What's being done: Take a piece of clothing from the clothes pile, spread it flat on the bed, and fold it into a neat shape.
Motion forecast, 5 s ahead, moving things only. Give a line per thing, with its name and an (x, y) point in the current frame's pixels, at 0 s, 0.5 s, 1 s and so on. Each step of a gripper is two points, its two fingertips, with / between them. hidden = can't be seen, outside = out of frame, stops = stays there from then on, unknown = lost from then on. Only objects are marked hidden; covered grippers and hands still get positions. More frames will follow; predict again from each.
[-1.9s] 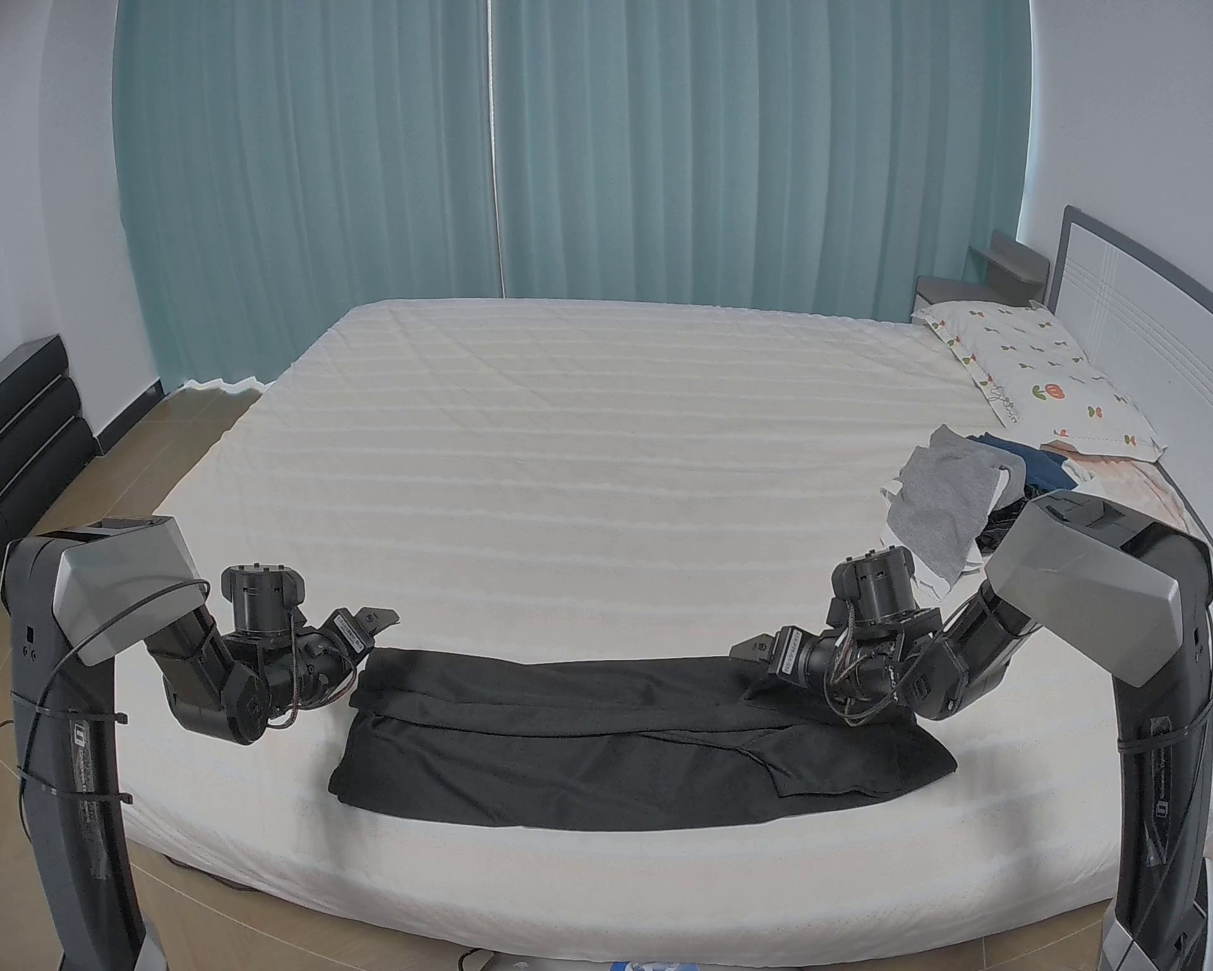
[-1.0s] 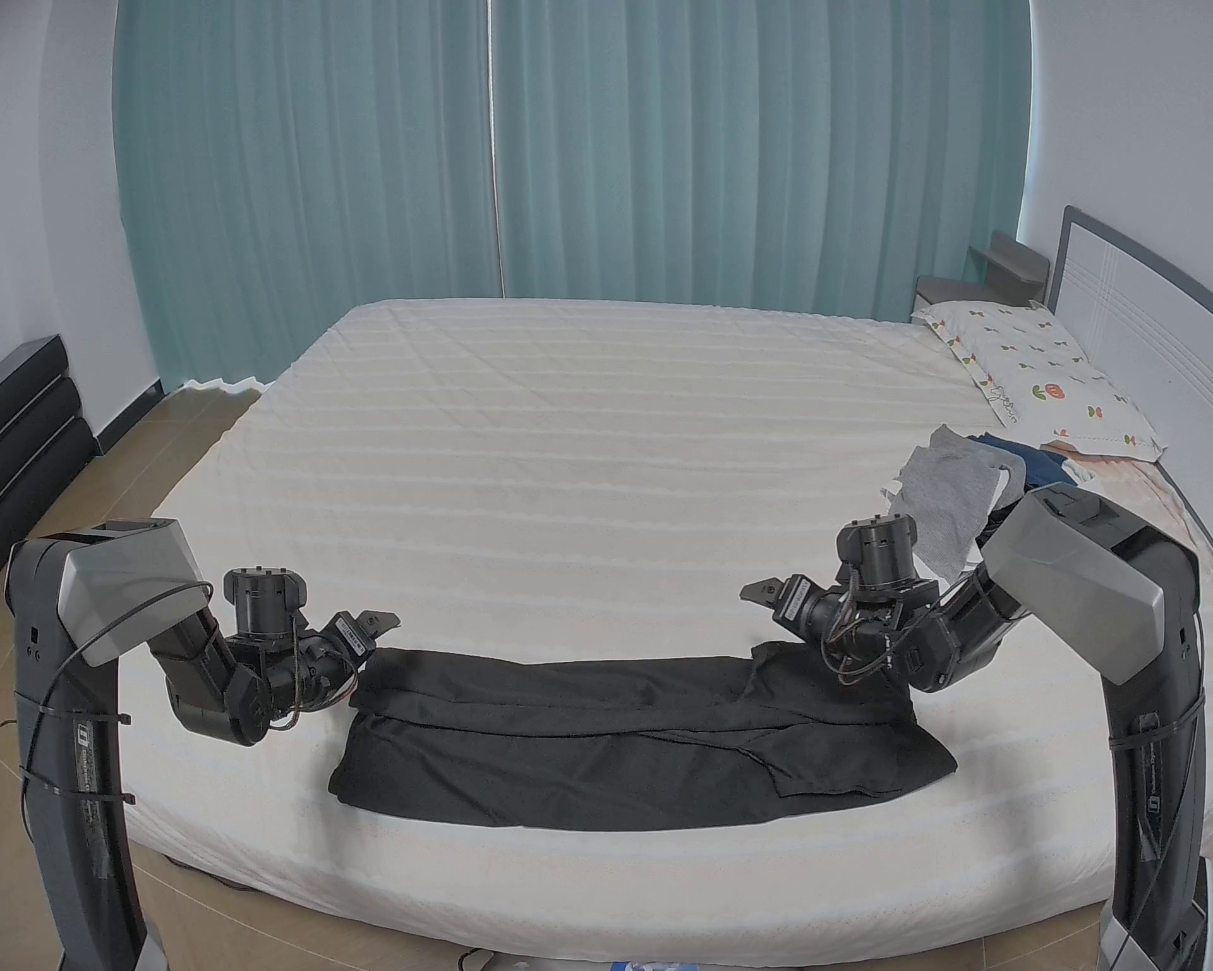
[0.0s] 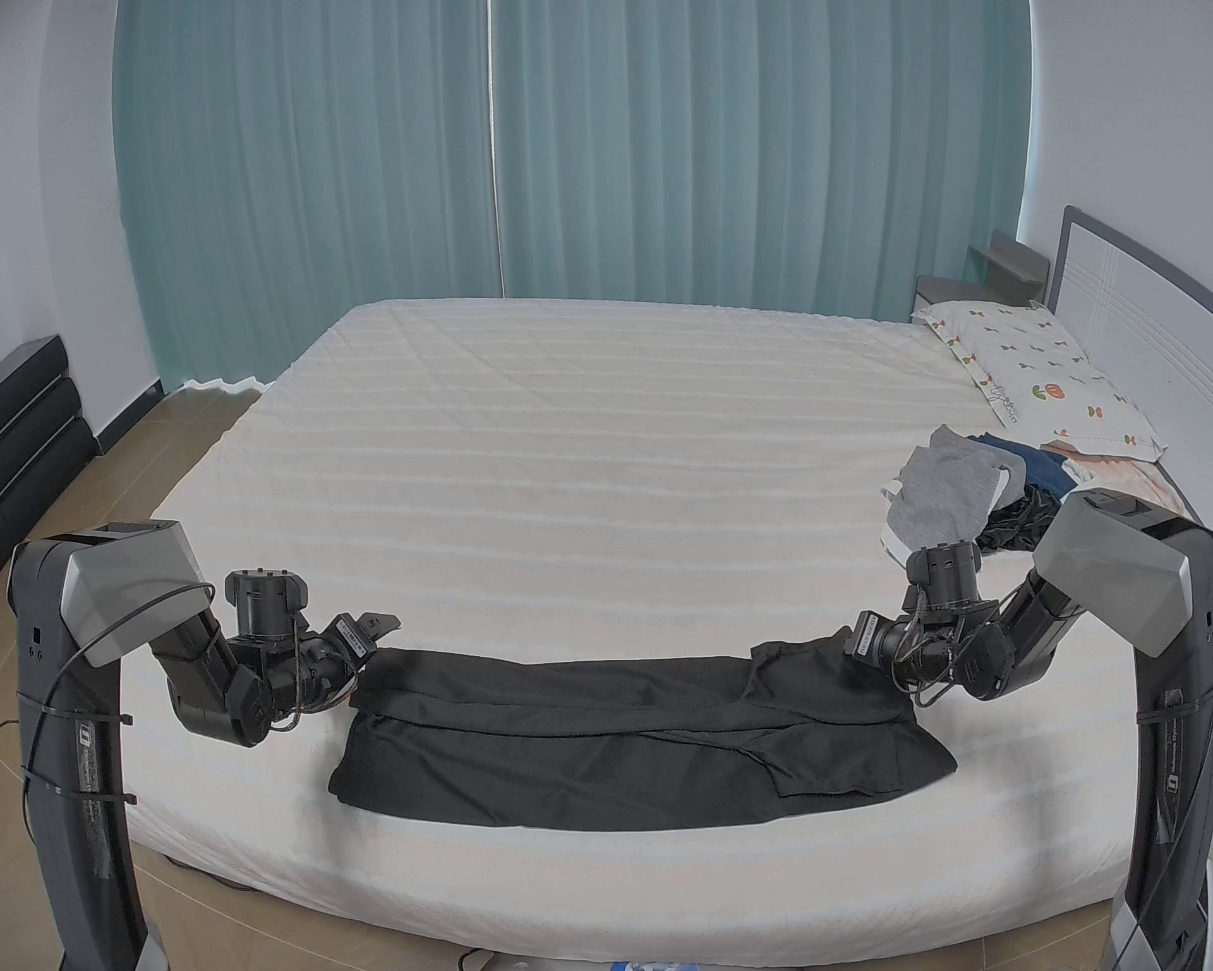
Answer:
black T-shirt: (639, 740) (639, 740) (639, 740) (639, 740) (639, 739) (641, 737) (642, 735) (643, 734) (643, 734) (639, 704) (639, 692)
robot's left gripper: (349, 670)/(395, 622) (349, 670)/(395, 622) (352, 665)/(398, 616) (373, 656)/(397, 632) (376, 647)/(379, 645) (373, 647)/(376, 645) (368, 648)/(371, 645) (347, 671)/(395, 624) (328, 652)/(376, 600) (331, 744)/(377, 684) (343, 750)/(392, 692)
robot's right gripper: (850, 639)/(860, 644) (865, 646)/(876, 651) (871, 615)/(924, 657) (884, 616)/(928, 666) (870, 616)/(914, 663) (896, 635)/(898, 638) (910, 615)/(912, 618) (891, 601)/(925, 644) (917, 572)/(956, 626) (931, 654)/(968, 709) (919, 685)/(955, 740)

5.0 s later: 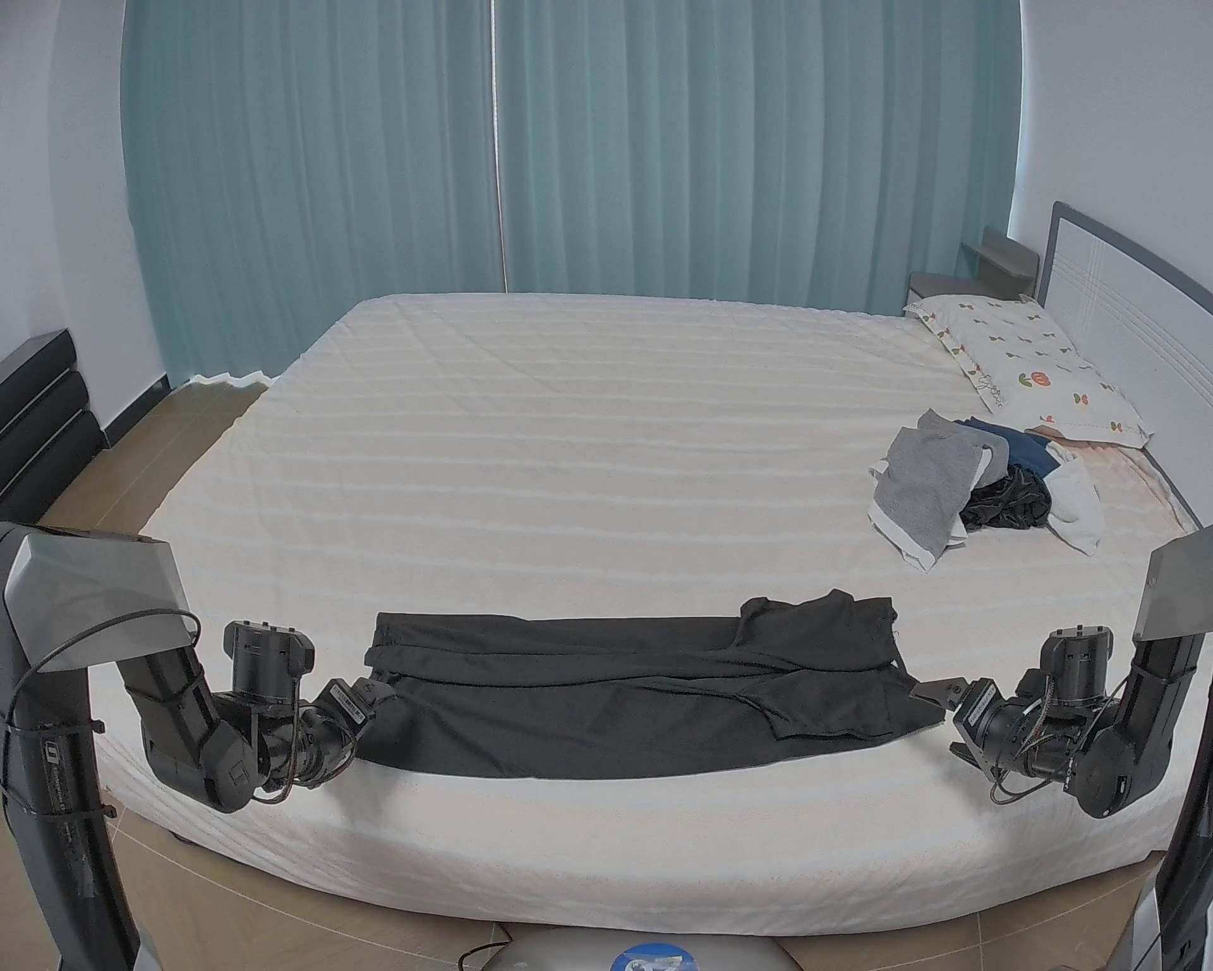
black T-shirt: (639, 692) (639, 692) (639, 692) (639, 692) (638, 692) (635, 690) (635, 690) (635, 690) (636, 698) (635, 715) (634, 717)
robot's left gripper: (343, 750)/(392, 692) (349, 741)/(379, 715) (342, 748)/(346, 746) (336, 743)/(339, 740) (334, 741)/(338, 738) (324, 736)/(328, 734) (327, 735)/(330, 732) (327, 735)/(330, 732) (321, 734)/(324, 731) (314, 754)/(317, 752) (276, 761)/(337, 719)
robot's right gripper: (919, 685)/(955, 740) (916, 697)/(953, 750) (914, 707)/(954, 759) (909, 690)/(950, 741) (924, 726)/(927, 729) (934, 732)/(937, 735) (893, 687)/(935, 735) (912, 710)/(914, 712) (930, 732)/(933, 734) (932, 767)/(936, 769) (919, 727)/(971, 763)

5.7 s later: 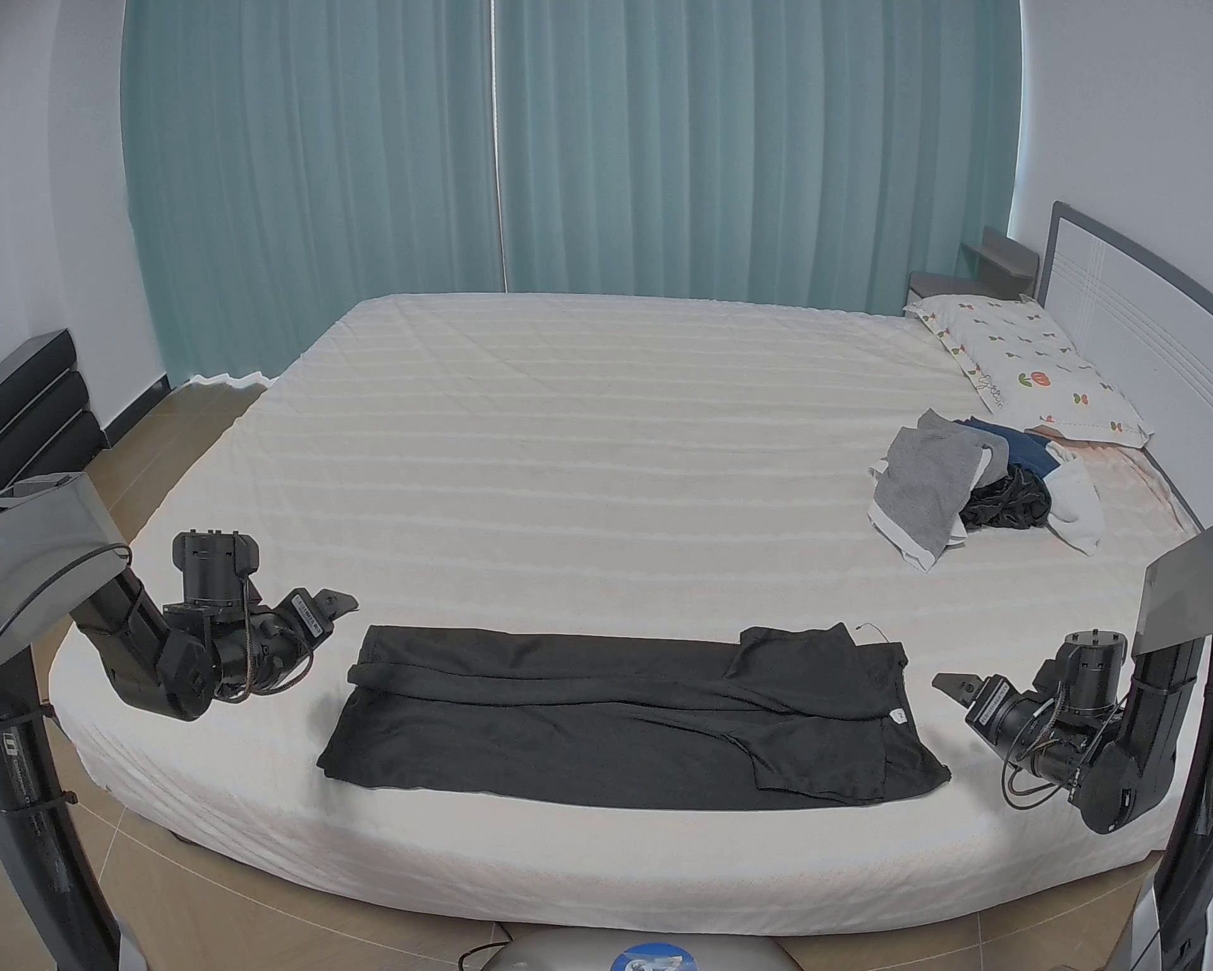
robot's left gripper: (299, 655)/(354, 605) (347, 651)/(405, 618) (356, 663)/(414, 633) (359, 660)/(391, 642) (355, 642)/(358, 640) (337, 662)/(384, 631) (350, 669)/(380, 650) (353, 642)/(356, 639) (343, 614)/(346, 611) stops
robot's right gripper: (941, 675)/(984, 720) (927, 690)/(971, 733) (920, 696)/(965, 738) (919, 696)/(965, 739) (919, 698)/(964, 740) (916, 698)/(962, 739) (915, 700)/(961, 741) (905, 678)/(949, 723) (849, 675)/(894, 720) (834, 669)/(883, 715) (853, 681)/(862, 689)

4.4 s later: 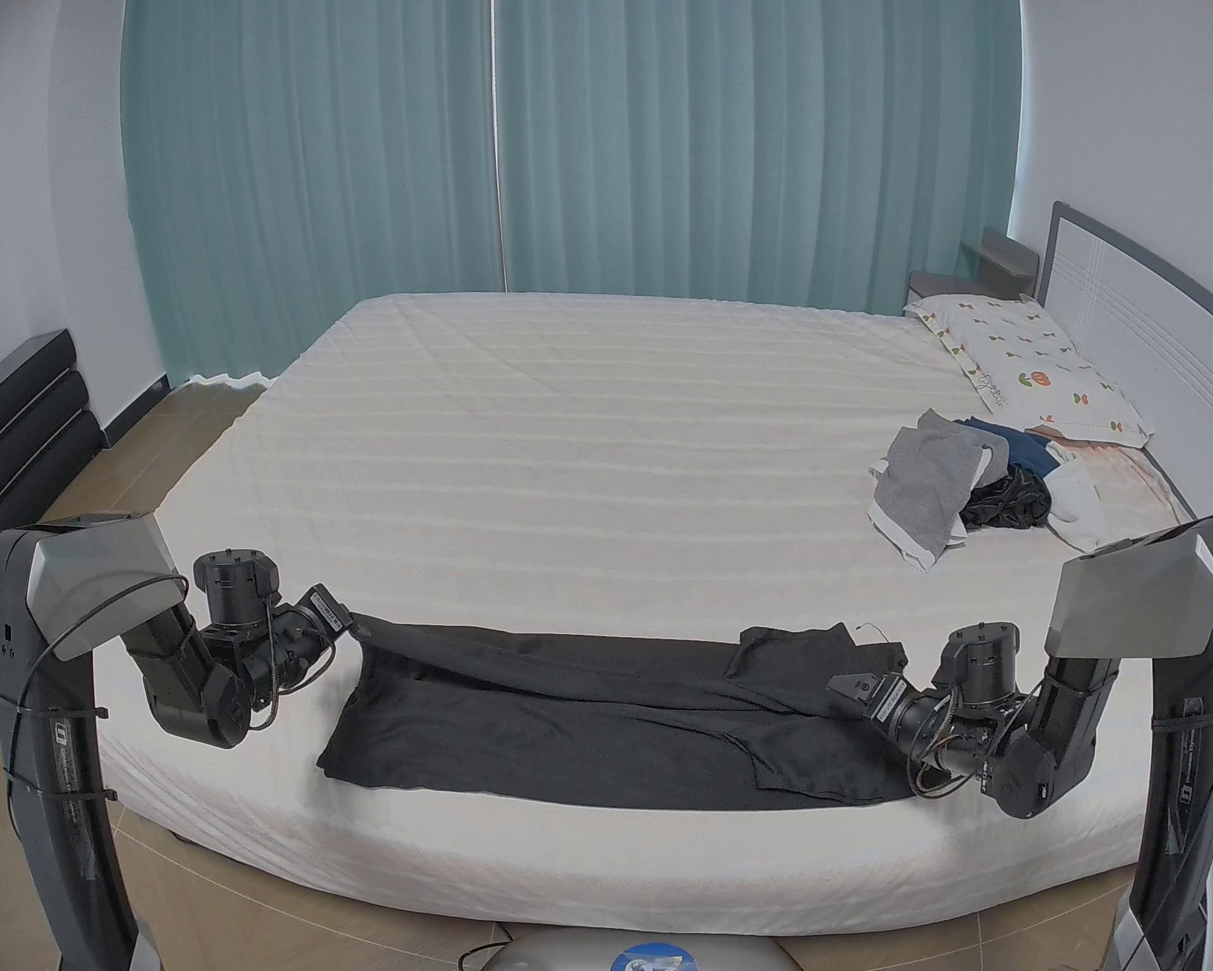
robot's left gripper: (341, 611)/(344, 609) (340, 610)/(342, 607) (331, 596)/(334, 593) (325, 574)/(328, 571) (359, 623)/(368, 617) (354, 651)/(409, 615) (367, 659)/(398, 642) (361, 638)/(364, 636) (358, 608)/(361, 606) (352, 578)/(354, 574) (340, 618)/(342, 616)
robot's right gripper: (836, 678)/(886, 723) (843, 672)/(870, 697) (871, 638)/(874, 641) (889, 588)/(891, 591) (880, 622)/(882, 624) (874, 632)/(876, 635) (874, 637)/(876, 640) (875, 637)/(877, 639) (877, 624)/(879, 627) (902, 582)/(903, 585) (892, 653)/(894, 655)

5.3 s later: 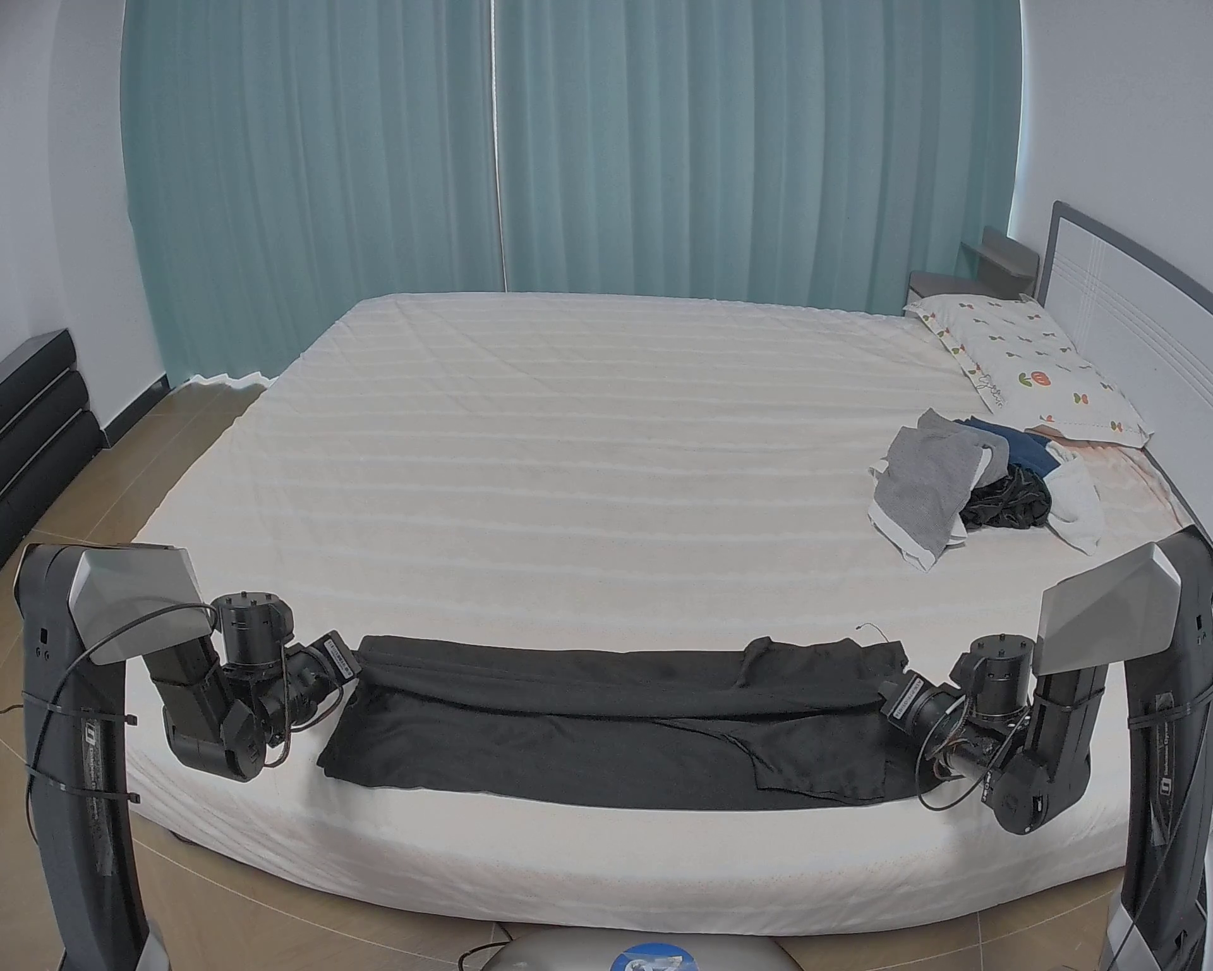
black T-shirt: (631, 724) (631, 726) (631, 726) (631, 726) (631, 726) (631, 725) (631, 720) (630, 705) (619, 697) (586, 699) (537, 702)
robot's left gripper: (343, 650)/(346, 648) (343, 670)/(353, 665) (317, 667)/(368, 627) (345, 674)/(408, 652) (350, 693)/(417, 680) (379, 686)/(384, 685) (368, 665)/(373, 663) (367, 649)/(372, 647) (386, 629)/(390, 627) (409, 620)/(413, 617) (418, 611)/(423, 608)
robot's right gripper: (888, 681)/(890, 683) (881, 699)/(891, 704) (886, 640)/(934, 679) (892, 633)/(939, 673) (890, 636)/(935, 678) (890, 638)/(934, 679) (897, 633)/(939, 676) (912, 618)/(952, 663) (910, 619)/(950, 664) (907, 621)/(947, 666) (901, 627)/(941, 671)

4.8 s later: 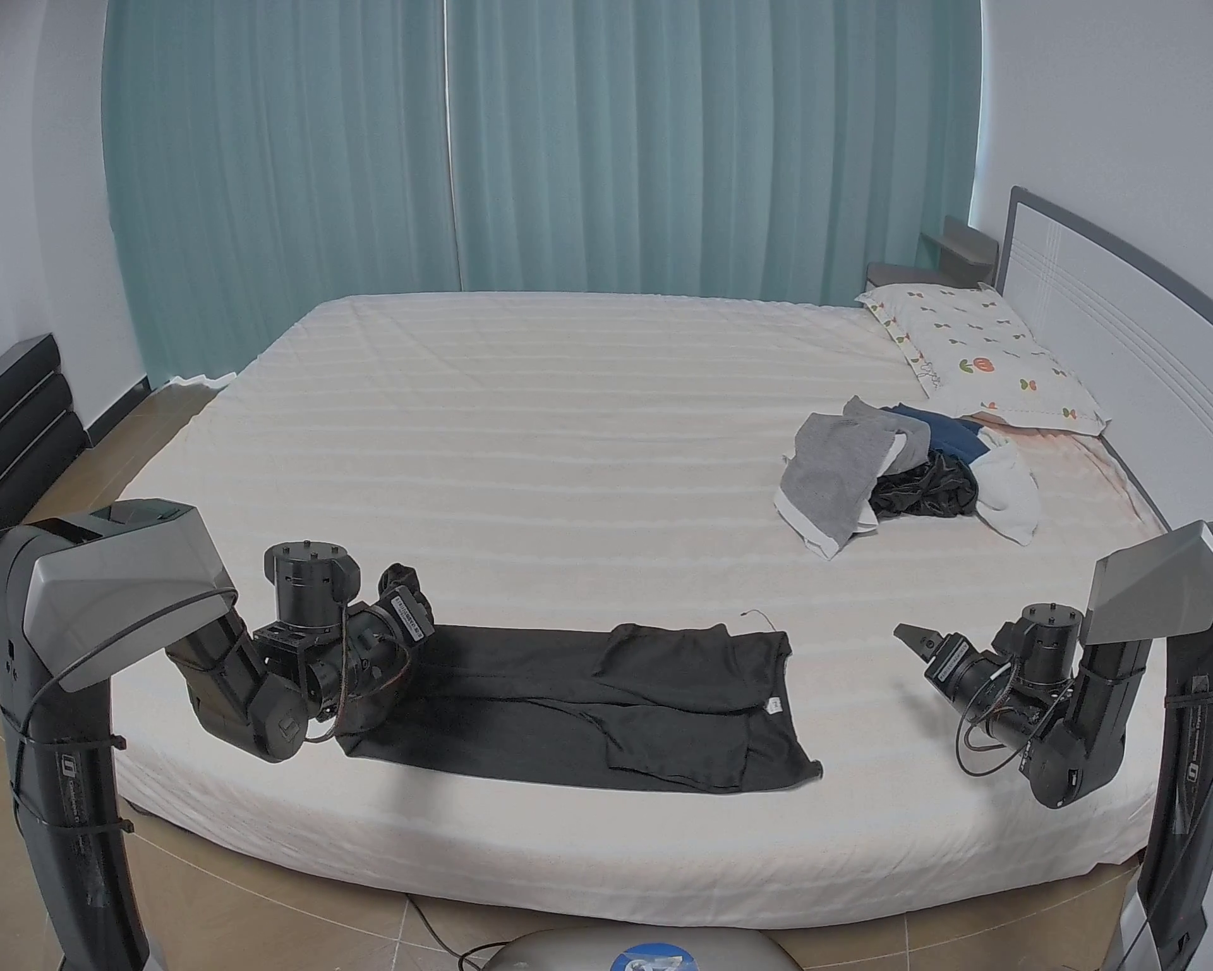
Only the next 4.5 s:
black T-shirt: (561, 702) (502, 703) (447, 704) (398, 706) (398, 709) (400, 701) (406, 675) (431, 674) (503, 678) (565, 679)
robot's left gripper: (415, 613)/(420, 610) (424, 611)/(428, 608) (435, 613)/(440, 609) (459, 626)/(464, 623) (451, 662)/(514, 617) (392, 649)/(445, 594) (361, 647)/(409, 588) (352, 635)/(391, 569) (343, 632)/(378, 563) (345, 635)/(380, 567)
robot's right gripper: (904, 624)/(944, 669) (897, 629)/(938, 673) (892, 630)/(934, 674) (889, 633)/(931, 676) (886, 638)/(929, 680) (884, 644)/(927, 686) (878, 648)/(922, 689) (875, 649)/(920, 690) (864, 644)/(910, 684) (856, 641)/(904, 680)

